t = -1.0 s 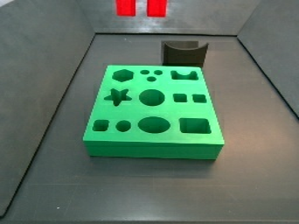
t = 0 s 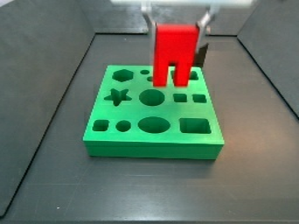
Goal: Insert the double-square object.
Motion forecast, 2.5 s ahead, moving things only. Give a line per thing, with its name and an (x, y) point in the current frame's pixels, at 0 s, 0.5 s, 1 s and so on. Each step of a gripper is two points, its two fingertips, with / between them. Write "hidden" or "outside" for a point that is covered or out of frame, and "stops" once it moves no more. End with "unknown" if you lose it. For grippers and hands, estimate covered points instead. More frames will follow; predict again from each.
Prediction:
red double-square peg: (175, 53) (181, 65) (178, 71) (188, 72) (196, 77) (195, 88)
gripper: (185, 50)/(163, 50) (191, 60)/(171, 60) (188, 66)/(168, 65) (198, 67)/(178, 66) (207, 72)/(187, 71) (202, 86)/(184, 85)

